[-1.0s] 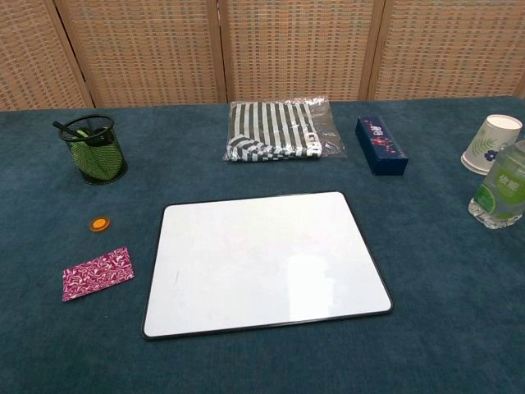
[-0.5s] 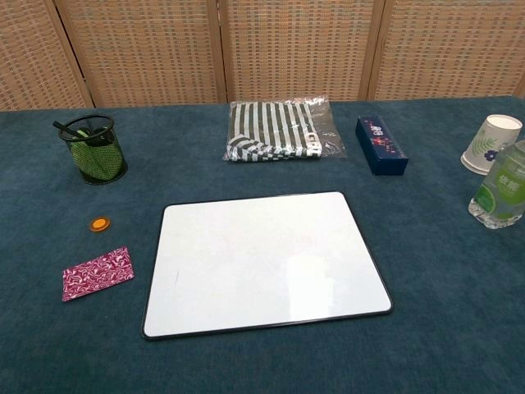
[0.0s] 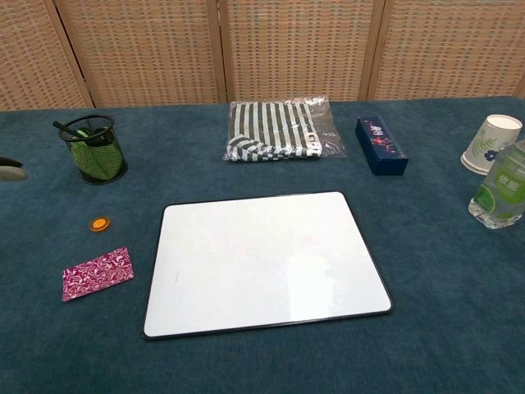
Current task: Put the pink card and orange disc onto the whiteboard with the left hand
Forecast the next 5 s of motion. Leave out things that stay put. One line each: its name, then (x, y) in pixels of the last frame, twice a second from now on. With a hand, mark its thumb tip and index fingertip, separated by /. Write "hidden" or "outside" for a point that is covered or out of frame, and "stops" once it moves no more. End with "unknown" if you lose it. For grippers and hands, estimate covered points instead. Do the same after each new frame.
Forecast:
pink patterned card: (98, 274) (98, 274) (98, 274) (98, 274) (91, 278) (88, 264) (112, 243) (176, 232) (240, 237) stops
left robot hand: (0, 242)/(26, 175) (16, 274)/(110, 219) (38, 288)/(125, 241) (52, 293)/(132, 254) (54, 292)/(125, 256) (52, 269)/(111, 236) (84, 242)/(122, 217) (151, 232)/(179, 208) (205, 240)/(281, 177) (158, 215)/(217, 167) (99, 208)/(122, 192)

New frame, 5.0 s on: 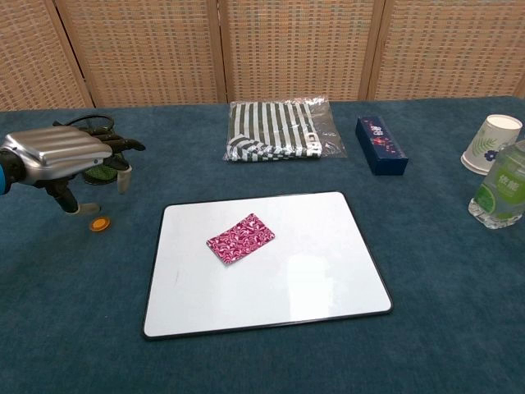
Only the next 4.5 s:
orange disc: (99, 224) (99, 224) (99, 224) (99, 224) (98, 225) (108, 212) (177, 203) (230, 228) (232, 233) (233, 236)
left robot hand: (99, 208)/(122, 192) (88, 222)/(111, 204) (83, 231)/(106, 213) (89, 234)/(112, 216) (92, 234)/(109, 219) (101, 221)/(118, 205) (171, 213)/(188, 199) (224, 239)/(240, 222) (212, 224)/(260, 164) (86, 197)/(124, 100)

